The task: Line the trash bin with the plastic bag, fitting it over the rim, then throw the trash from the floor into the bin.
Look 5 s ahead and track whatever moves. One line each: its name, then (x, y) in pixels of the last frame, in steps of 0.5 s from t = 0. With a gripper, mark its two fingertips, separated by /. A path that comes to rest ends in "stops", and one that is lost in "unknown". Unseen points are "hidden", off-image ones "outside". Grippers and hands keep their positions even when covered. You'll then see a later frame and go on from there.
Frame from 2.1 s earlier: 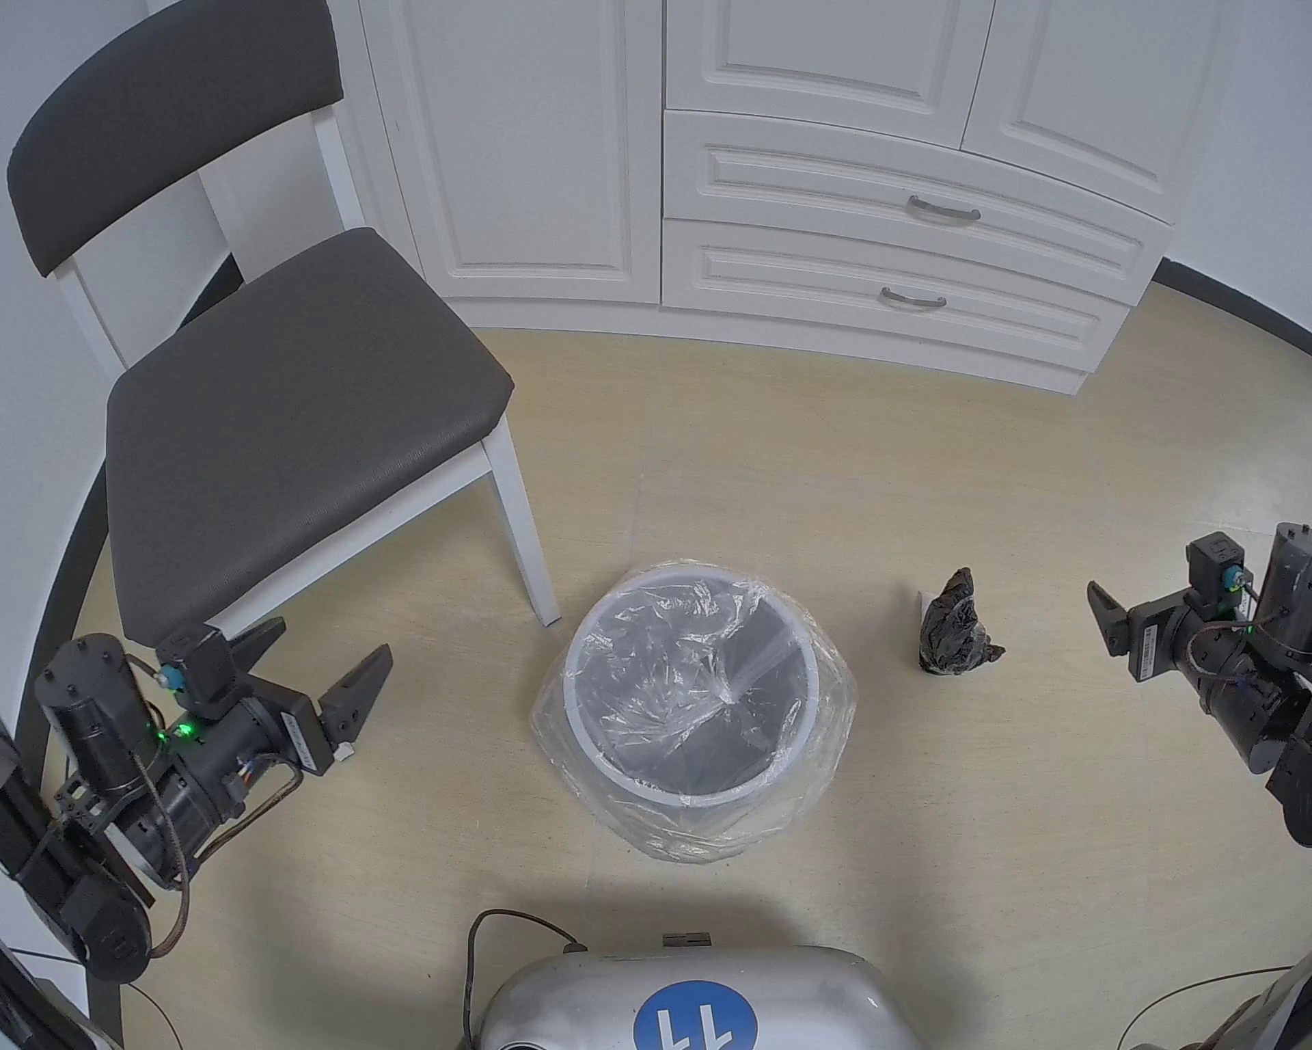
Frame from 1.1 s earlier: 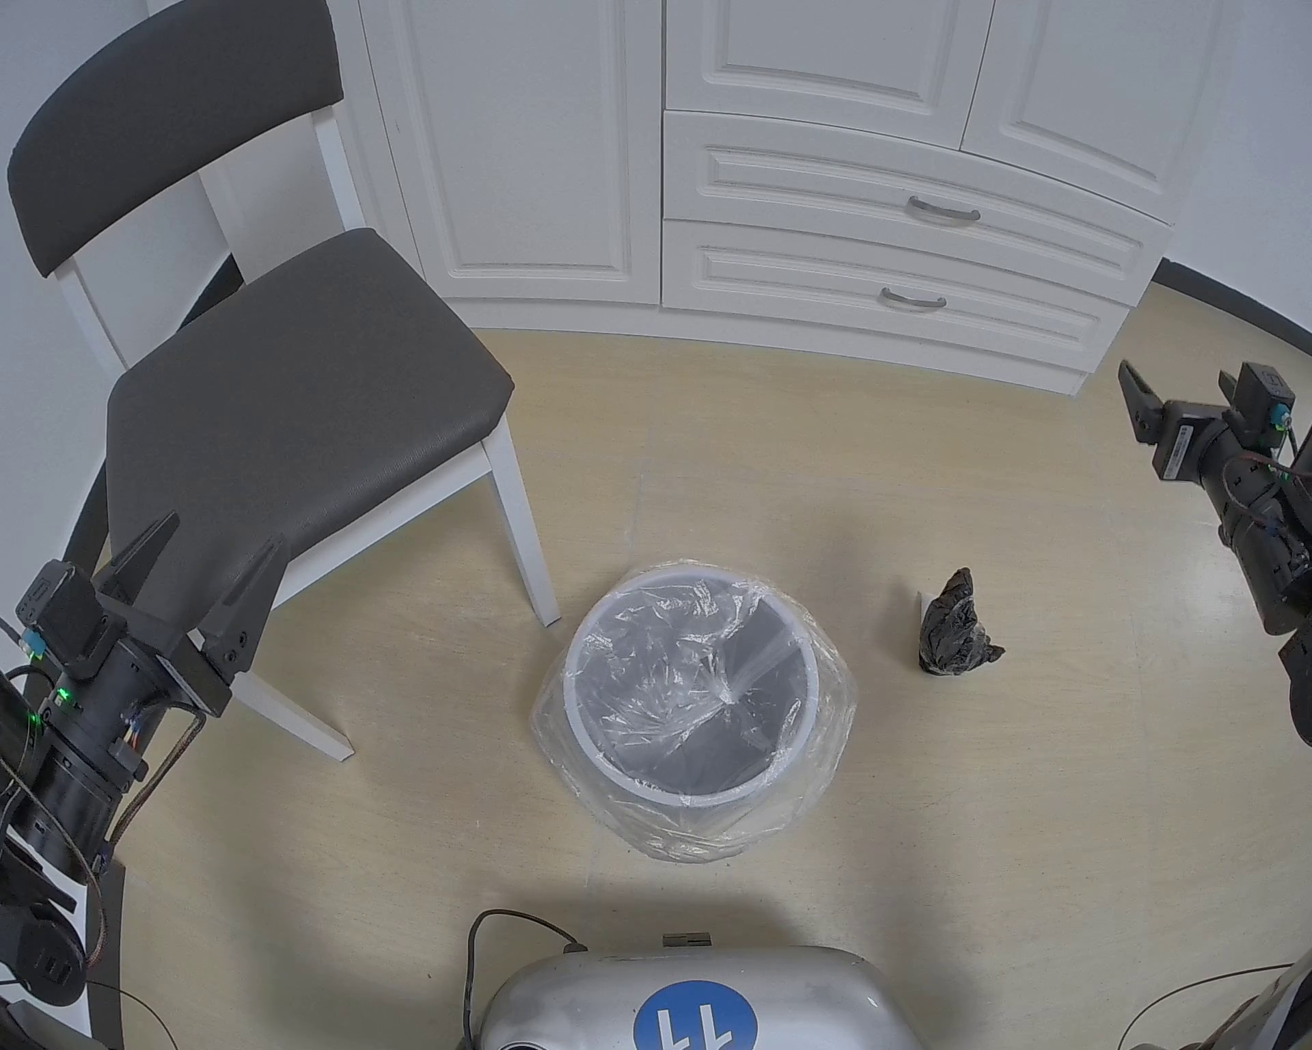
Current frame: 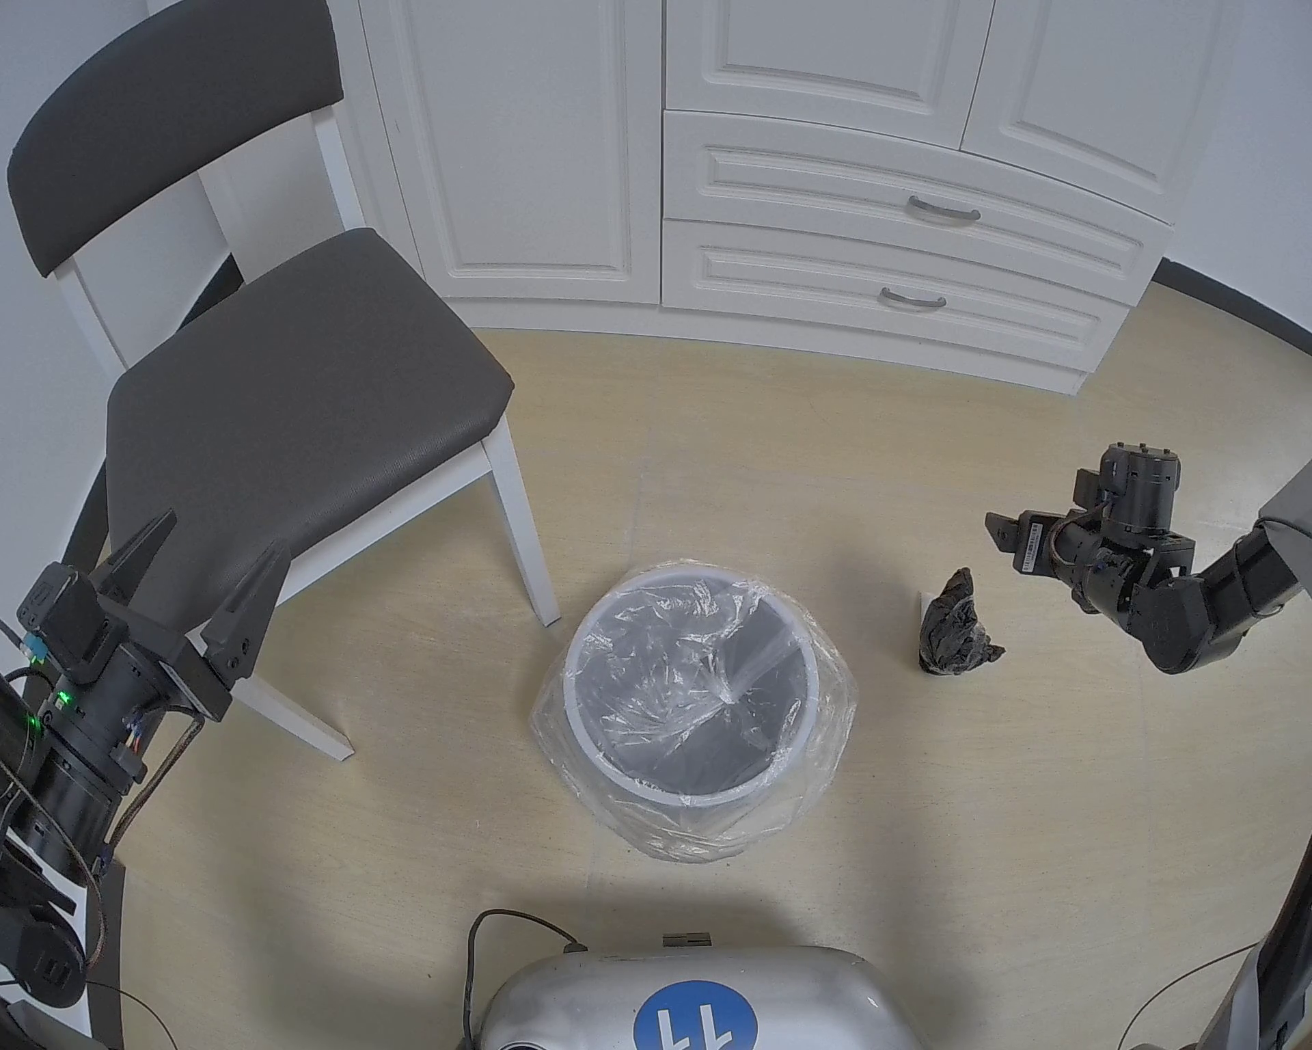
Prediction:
crumpled black and white trash: (953, 625) (953, 625) (953, 625) (952, 625) (947, 630) (943, 669) (976, 603) (849, 565) (776, 609) (715, 672) (695, 672)
robot's left gripper: (171, 521)/(278, 548) (172, 524)/(279, 553) (176, 534)/(285, 565) (180, 545)/(288, 578) (185, 549)/(295, 586) (184, 548)/(293, 584) (178, 543)/(288, 581) (180, 540)/(293, 585) (190, 548)/(305, 601) (198, 556)/(314, 612) (201, 558)/(318, 615)
robot's right gripper: (994, 519)/(1073, 528) (968, 568)/(1040, 578) (927, 592)/(993, 612) (906, 593)/(965, 615) (916, 612)/(954, 628) (940, 660)/(945, 661) (970, 590)/(975, 590) (850, 547)/(858, 545) (720, 655)/(728, 652) (696, 682)/(703, 680) (688, 681)/(695, 680)

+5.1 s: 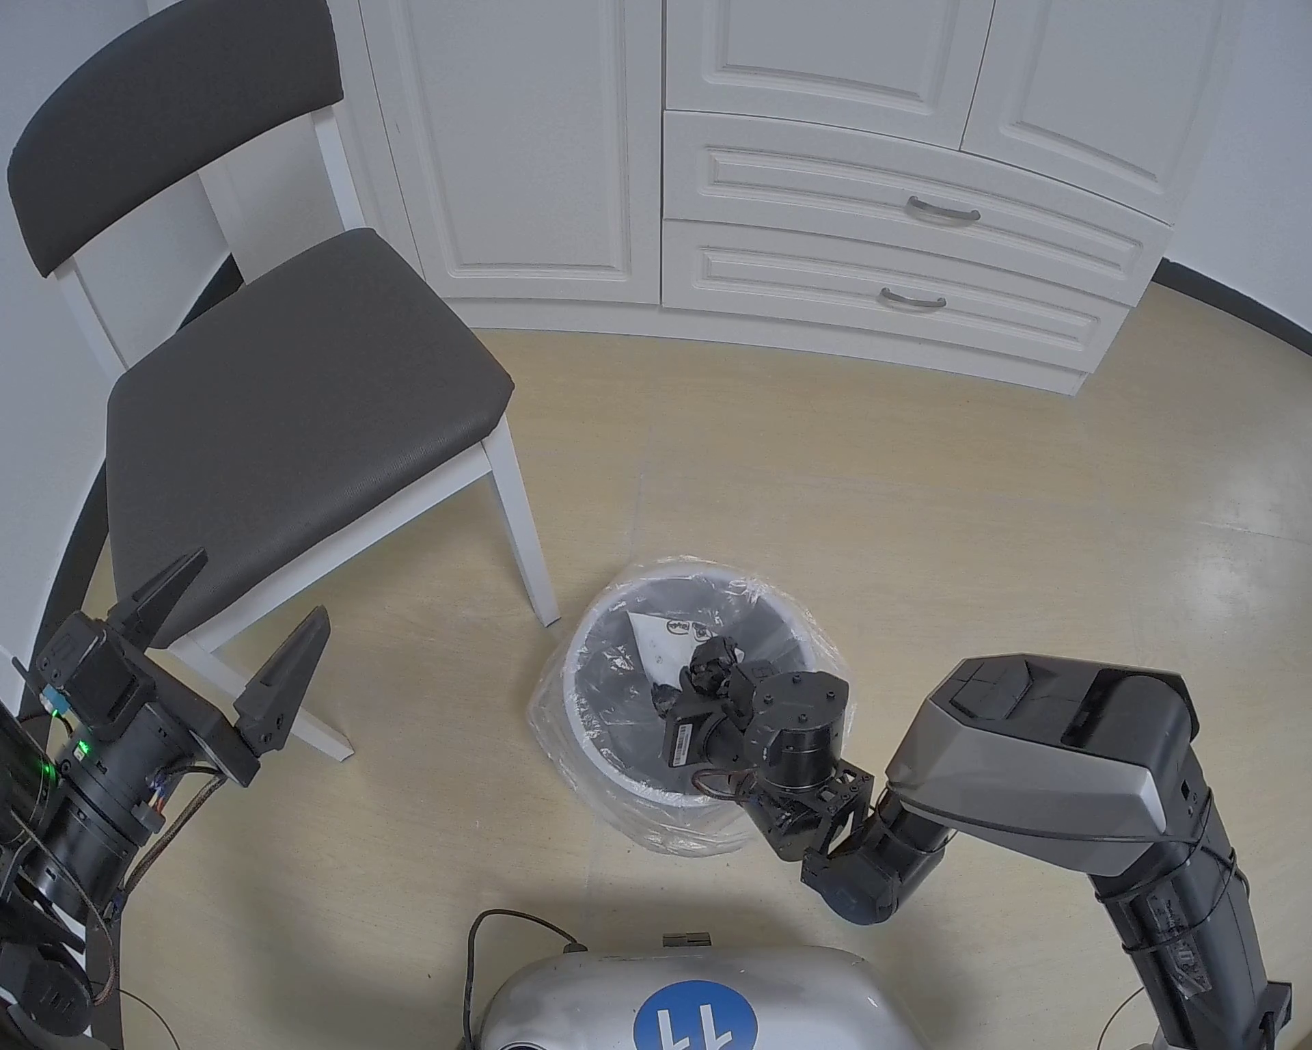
crumpled black and white trash: (693, 669) (699, 671) (688, 671) (662, 658) (672, 681) (696, 699) (690, 715) stops
robot's left gripper: (201, 558)/(318, 615) (203, 559)/(320, 616) (203, 552)/(323, 620) (204, 564)/(327, 642) (210, 568)/(333, 647) (211, 568)/(334, 647) (217, 573)/(339, 651) stops
robot's right gripper: (686, 672)/(693, 671) (692, 674)/(698, 673) (706, 711)/(712, 709) (652, 643)/(659, 641) (659, 662)/(666, 659) (693, 685)/(700, 682) (675, 703)/(681, 700) (678, 712)/(684, 709) (663, 694)/(669, 691) (632, 714)/(705, 681) (632, 694)/(727, 653)

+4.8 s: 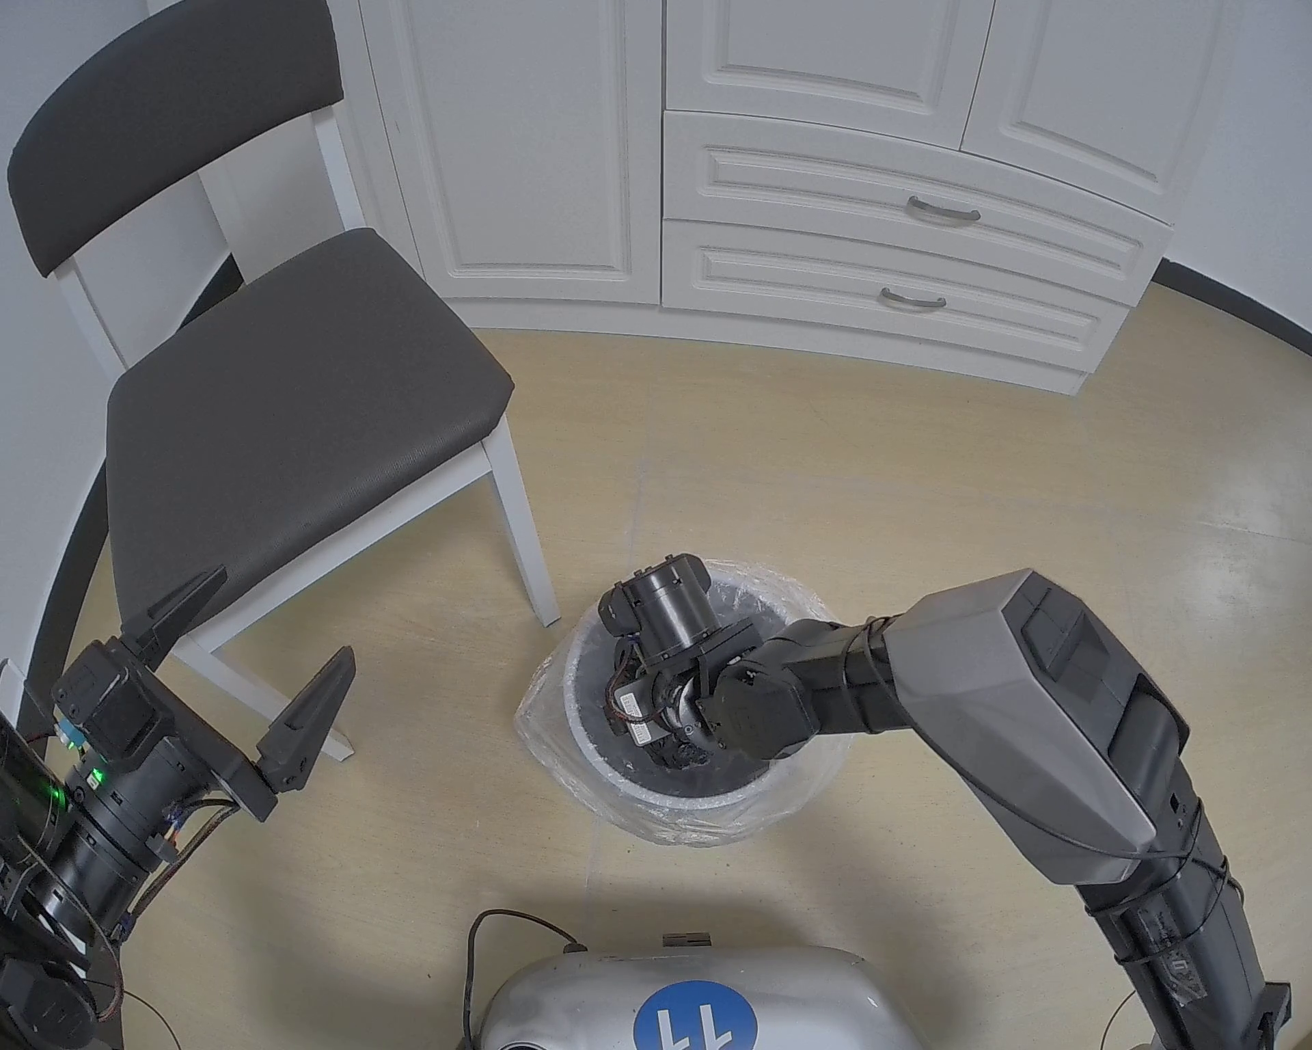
robot's left gripper: (221, 576)/(343, 654) (220, 576)/(343, 654) (227, 580)/(349, 660) (337, 676)/(450, 747) (409, 720)/(508, 759) (365, 713)/(468, 745) (235, 663)/(348, 692) (96, 679)/(197, 703) outside/(58, 703) outside outside
robot's right gripper: (622, 704)/(715, 664) (659, 663)/(757, 628) (679, 620)/(780, 592) (779, 610)/(883, 600) (860, 602)/(954, 612) (910, 624)/(1004, 630) (988, 637)/(1085, 631) (1105, 633)/(1197, 634) (1244, 668)/outside outside outside

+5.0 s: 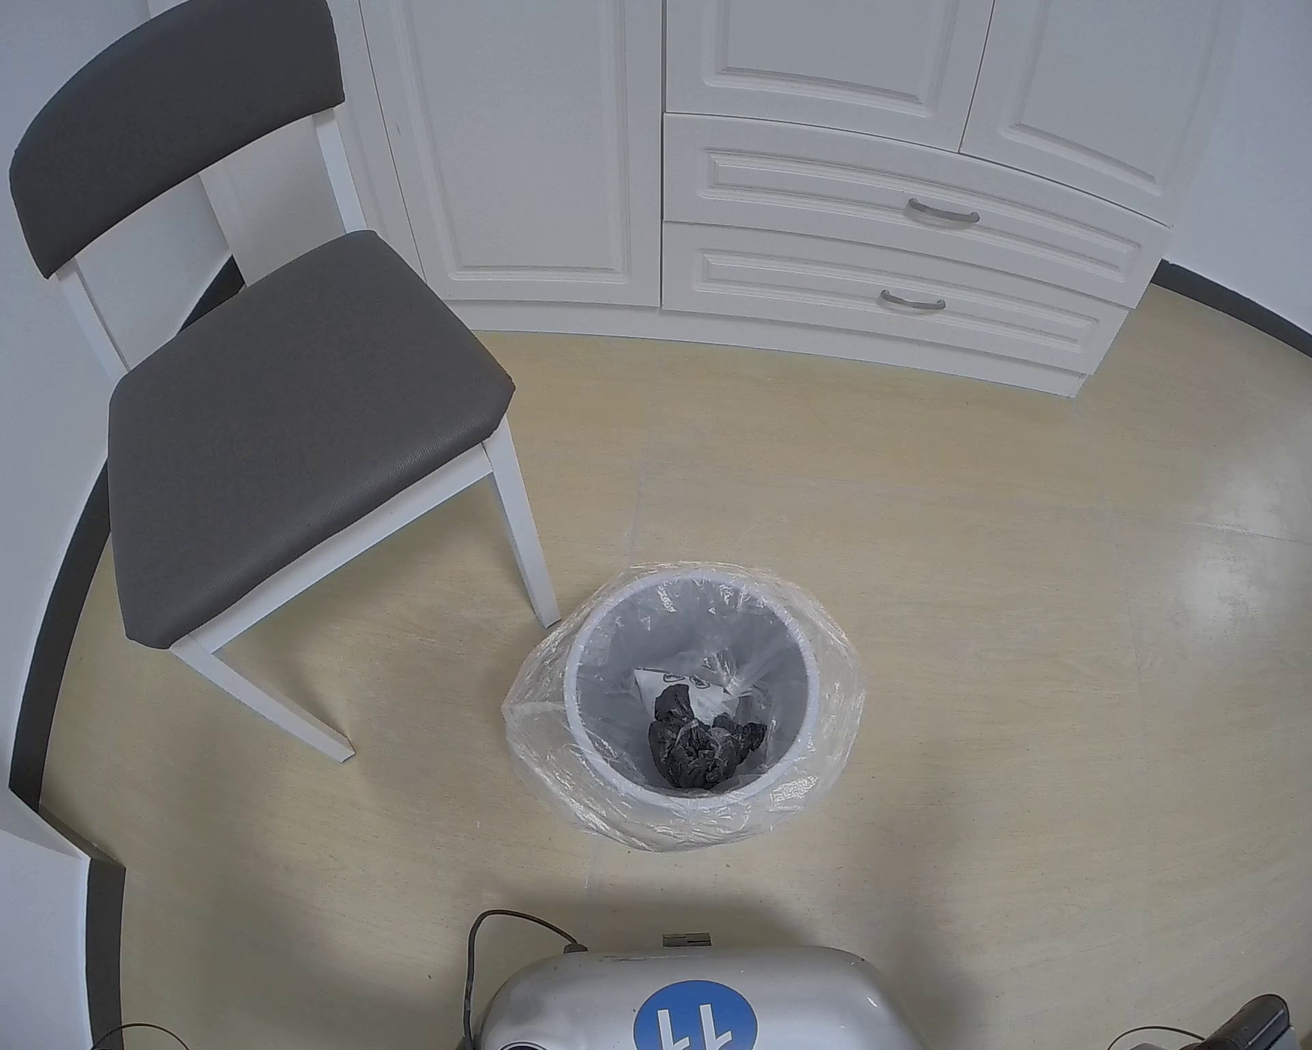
robot's left gripper: outside outside outside outside outside/(40, 850) (32, 867)/(117, 900) (35, 868)/(122, 903) (34, 867)/(123, 904) (58, 880)/(151, 927) stops
robot's right gripper: outside outside outside (1263, 891)/outside (1221, 907)/(1281, 837) (1222, 898)/(1285, 839) (1239, 875)/(1303, 831) (1251, 862)/outside (1243, 871)/(1307, 835) (1222, 893)/(1290, 847) (1222, 893)/(1291, 847)

